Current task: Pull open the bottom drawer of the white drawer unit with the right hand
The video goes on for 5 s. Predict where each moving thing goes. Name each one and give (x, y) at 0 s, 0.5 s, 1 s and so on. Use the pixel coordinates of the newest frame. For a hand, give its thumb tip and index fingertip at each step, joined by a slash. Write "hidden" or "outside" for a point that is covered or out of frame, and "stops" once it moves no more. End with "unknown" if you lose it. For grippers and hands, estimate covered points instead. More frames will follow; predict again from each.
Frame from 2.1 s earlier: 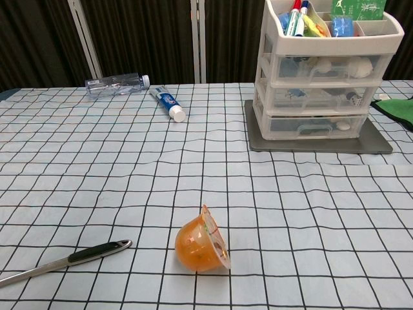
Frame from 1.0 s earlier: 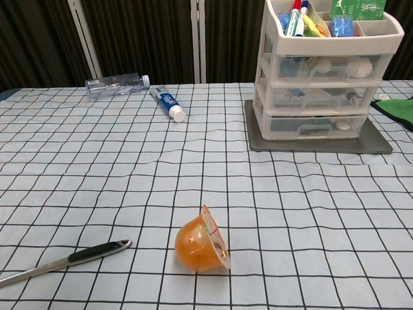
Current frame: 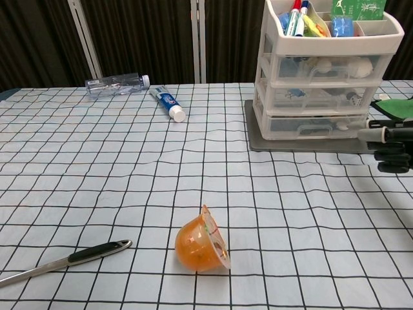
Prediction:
five-fingered robot hand: (359, 134)/(349, 125) (339, 144)/(332, 136) (324, 146)/(317, 140) (317, 144)/(309, 138) (313, 140)/(306, 136) (311, 138)/(303, 135) (310, 138)/(301, 137) (309, 137)/(299, 136) (306, 139)/(294, 138) (304, 139)/(291, 138) (306, 139)/(296, 138)

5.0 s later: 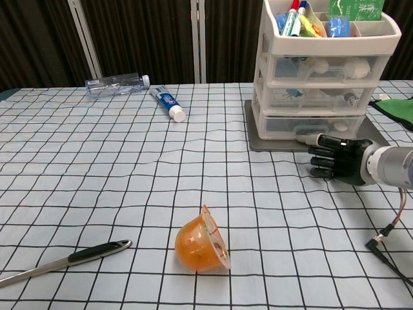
clear plastic drawer: (307, 119) (307, 119) (305, 118) (303, 120) (302, 125) (301, 130) (301, 130) (301, 130) (301, 130) (300, 134) (299, 149)
bunch of dark keys: hidden hidden hidden hidden (310, 123) (310, 128) (310, 128) (310, 128) (310, 128) (310, 132) (310, 146)
five-fingered robot hand: (306, 139)/(296, 138) (307, 138)/(297, 137) (304, 136)/(293, 134) (299, 138)/(288, 137) (295, 145)/(284, 142) (294, 154)/(283, 149) (298, 157)/(290, 146) (313, 140)/(301, 121) (325, 134)/(316, 114) (330, 142)/(320, 135) (330, 151)/(321, 152)

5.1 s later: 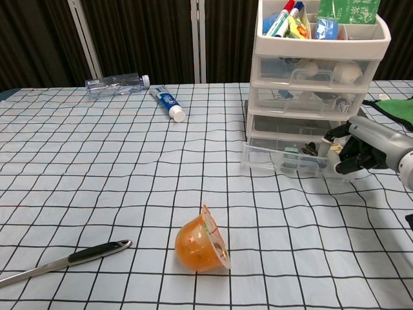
clear plastic drawer: (299, 152) (303, 165) (301, 165) stops
bunch of dark keys: (310, 150) (314, 161) (311, 161) stops
five-fingered robot hand: (330, 152)/(321, 156) (338, 164)/(327, 170) (327, 174)/(313, 145) (322, 159)/(312, 132) (327, 141)/(320, 132) (330, 142)/(325, 142) (320, 159)/(318, 150) (321, 159)/(315, 150) (322, 160)/(315, 149) (321, 161)/(314, 151) (317, 163)/(310, 154)

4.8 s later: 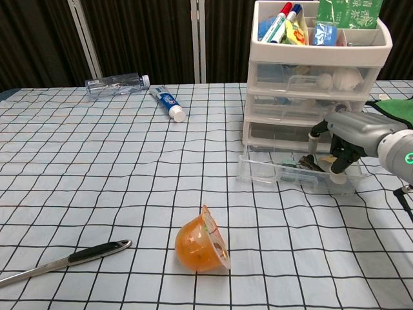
bunch of dark keys: (310, 163) (307, 163) (307, 163) (307, 163) (307, 163) (308, 163) (308, 163) (310, 160) (318, 157) (328, 150) (344, 129)
five-fingered robot hand: (319, 163)/(312, 154) (314, 164)/(307, 155) (310, 165)/(305, 156) (307, 164)/(304, 156) (306, 162)/(304, 157) (307, 158)/(306, 157) (307, 157)/(307, 156) (309, 154)/(308, 152) (316, 148)/(316, 145) (326, 139)/(325, 136) (343, 117)/(343, 114)

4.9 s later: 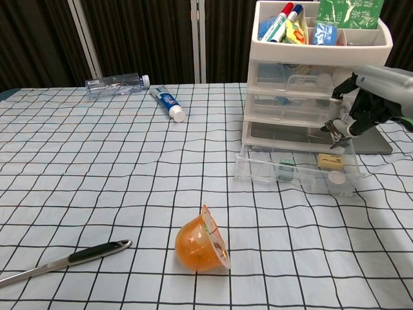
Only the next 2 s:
bunch of dark keys: (335, 134) (379, 108) hidden hidden hidden
five-fingered robot hand: (334, 122)/(334, 119) (380, 96)/(379, 92) outside outside outside

